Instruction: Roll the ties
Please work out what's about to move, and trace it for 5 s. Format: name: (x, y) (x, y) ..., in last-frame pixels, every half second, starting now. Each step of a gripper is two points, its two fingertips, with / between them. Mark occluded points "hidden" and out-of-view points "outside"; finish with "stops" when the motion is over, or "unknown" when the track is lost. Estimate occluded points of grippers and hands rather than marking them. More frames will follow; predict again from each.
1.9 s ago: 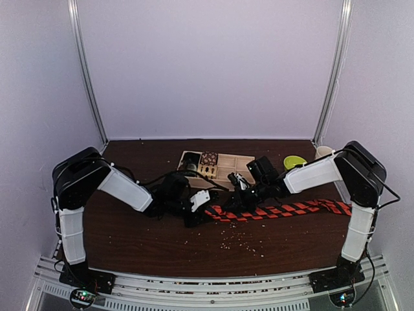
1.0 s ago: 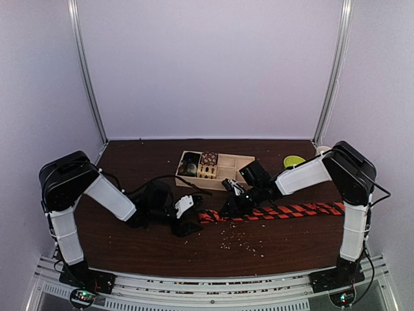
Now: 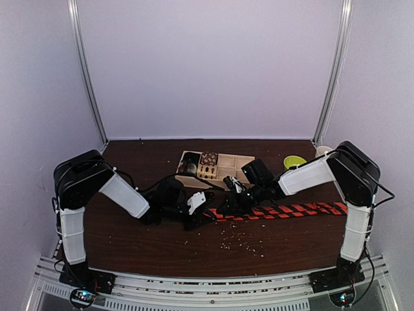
robot's left gripper: (210, 214)/(212, 221) (205, 211)/(210, 225) (209, 203)/(212, 210) (208, 213)/(210, 214) (194, 198)/(201, 211) (206, 196)/(209, 214) (210, 213)/(210, 222) (208, 213)/(210, 223) (198, 212)/(202, 226) (205, 210)/(207, 219) (220, 208)/(222, 216)

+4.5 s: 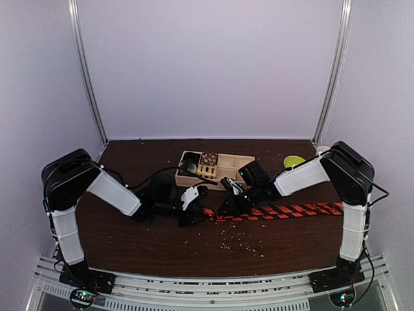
robot's left gripper: (206, 210)/(209, 218) (220, 208)/(222, 216) (218, 211)/(219, 218) (218, 211)/(219, 218) (209, 211)/(213, 226) (192, 193)/(204, 213) (217, 203)/(223, 221) (218, 217)/(219, 223) (203, 218)/(204, 233) (198, 217)/(202, 231) (208, 217)/(209, 225)
robot's right gripper: (218, 214)/(218, 214) (218, 214)/(218, 214) (221, 209)/(225, 211) (215, 207)/(219, 209) (219, 211)/(219, 211) (220, 212)/(220, 212) (221, 212)/(221, 212) (217, 216)/(218, 216) (215, 222)/(215, 222) stops

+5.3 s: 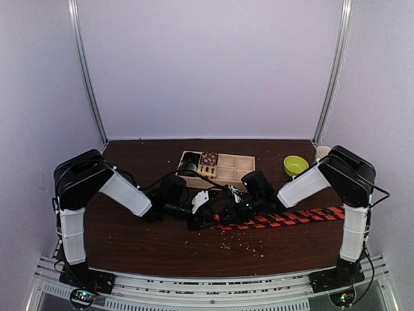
robot's left gripper: (217, 215)/(219, 224) (218, 217)/(218, 223) (219, 217)/(219, 223) (218, 217)/(219, 224) (206, 215)/(209, 236) (220, 213)/(223, 230) (215, 222)/(216, 231) (206, 218)/(209, 233) (207, 215)/(212, 230) (218, 220)/(220, 228) (215, 221)/(216, 227)
robot's right gripper: (216, 222)/(216, 222) (218, 220)/(219, 220) (223, 212)/(228, 215) (220, 216)/(220, 216) (220, 216)/(220, 216) (221, 217)/(221, 217) (218, 220)/(218, 220) (221, 222)/(221, 222) (222, 222)/(222, 222) (222, 222)/(223, 222) (223, 216)/(228, 219)

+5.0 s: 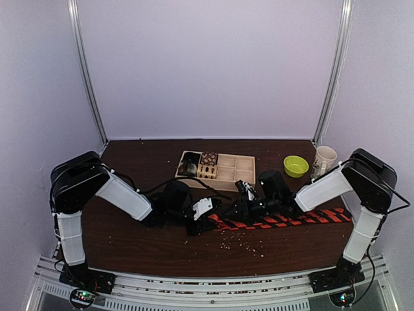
robot's left gripper: (215, 221)/(216, 227) (214, 221)/(215, 228) (214, 220)/(215, 229) (214, 220)/(216, 229) (215, 219)/(216, 231) (211, 216)/(215, 237) (221, 218)/(224, 232) (219, 222)/(221, 229) (219, 221)/(221, 230) (214, 218)/(218, 234) (228, 217)/(230, 227)
robot's right gripper: (222, 216)/(228, 219) (214, 218)/(218, 219) (216, 221)/(221, 224) (211, 219)/(217, 222) (215, 224)/(215, 224) (223, 224)/(223, 224) (224, 223)/(224, 223) (224, 217)/(227, 221) (224, 223)/(224, 223) (229, 223)/(229, 223) (228, 223)/(228, 223)

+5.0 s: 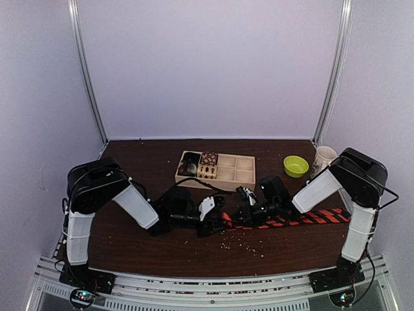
robot's left gripper: (227, 217)/(229, 227) (232, 217)/(233, 226) (232, 220)/(233, 227) (232, 220)/(232, 228) (231, 219)/(232, 230) (208, 203)/(217, 228) (220, 208)/(228, 230) (231, 213)/(236, 232) (236, 221)/(237, 228) (220, 223)/(222, 233) (213, 220)/(217, 235)
robot's right gripper: (228, 223)/(228, 223) (231, 222)/(231, 222) (237, 217)/(243, 220) (238, 213)/(244, 218) (238, 220)/(238, 220) (241, 221)/(241, 221) (241, 221)/(241, 221) (241, 221)/(241, 221) (241, 220)/(241, 220) (230, 224)/(230, 224) (229, 227)/(229, 227)

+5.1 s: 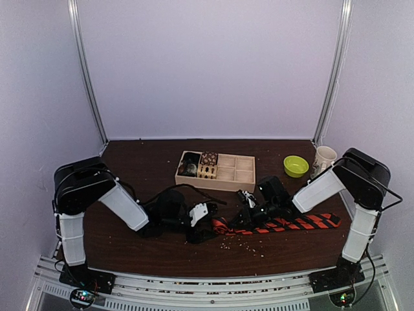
red and black striped tie: (277, 224) (279, 224) (281, 224) (280, 224) (279, 224) (275, 226) (271, 229) (269, 229) stops
robot's left gripper: (214, 220)/(217, 235) (228, 221)/(230, 231) (232, 219)/(233, 227) (227, 219)/(228, 227) (226, 219)/(227, 226) (219, 218)/(222, 231) (212, 217)/(216, 238) (218, 219)/(222, 240) (217, 223)/(219, 236) (220, 227)/(221, 234) (218, 228)/(219, 235)
robot's right gripper: (229, 227)/(229, 227) (229, 227)/(229, 227) (231, 224)/(231, 225) (236, 216)/(240, 219) (225, 216)/(230, 219) (227, 220)/(227, 220) (236, 230)/(236, 230) (226, 228)/(226, 228) (224, 228)/(224, 228) (225, 227)/(227, 228) (220, 222)/(226, 225)

